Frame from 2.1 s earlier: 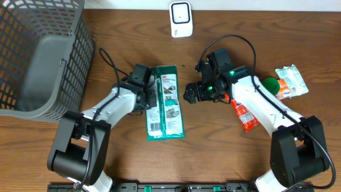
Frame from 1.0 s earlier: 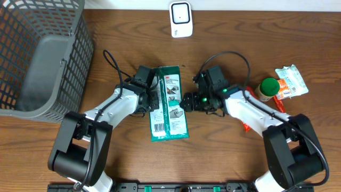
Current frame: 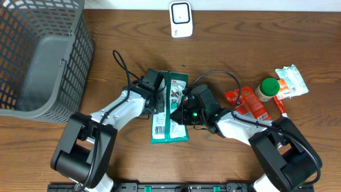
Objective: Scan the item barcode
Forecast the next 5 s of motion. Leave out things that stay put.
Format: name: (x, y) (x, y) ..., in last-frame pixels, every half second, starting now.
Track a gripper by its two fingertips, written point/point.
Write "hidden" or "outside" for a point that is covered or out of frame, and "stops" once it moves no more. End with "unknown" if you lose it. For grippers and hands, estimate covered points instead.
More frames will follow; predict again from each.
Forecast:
green and white 3M glove packet: (170, 107) (168, 105) (174, 92) (173, 79) (165, 67) (148, 37) (157, 13) (157, 18) (155, 25) (144, 51) (163, 78)
robot's left gripper: (154, 108)/(155, 108) (149, 95)/(152, 95) (104, 85)/(113, 83) (86, 89)/(108, 83) stops
robot's right gripper: (170, 117)/(172, 117) (169, 117)/(169, 117) (181, 106)/(181, 106) (190, 90)/(190, 90) (182, 74)/(182, 74) (162, 31)/(162, 31) (171, 14)/(171, 14) (167, 20)/(167, 20) (168, 23)/(168, 23) (161, 25)/(161, 25) (176, 91)/(176, 91)

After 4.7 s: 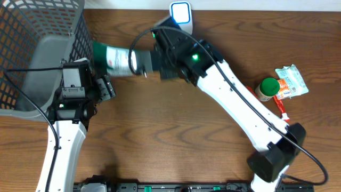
green and white 3M glove packet: (140, 61) (178, 89) (204, 94) stops
robot's right gripper: (160, 62)/(160, 62) (190, 97)/(190, 97) (210, 99)/(231, 89) (212, 83)/(236, 73) (211, 83)/(235, 73) (219, 80)/(246, 67) (253, 111)/(291, 95) (257, 116)/(298, 107) (242, 108)/(276, 99) (236, 112)/(265, 105) (236, 113)/(265, 106)

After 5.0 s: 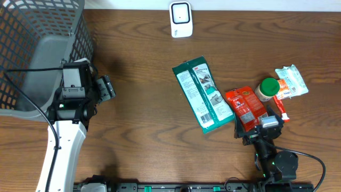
robot's left gripper: (86, 90)/(107, 83) (86, 90)/(107, 83) (86, 90)/(107, 83) (85, 90)/(107, 83) (54, 107)/(83, 99) (61, 132)/(88, 126) (66, 101)/(93, 101) (88, 105)/(109, 103) (91, 109)/(114, 108) stops

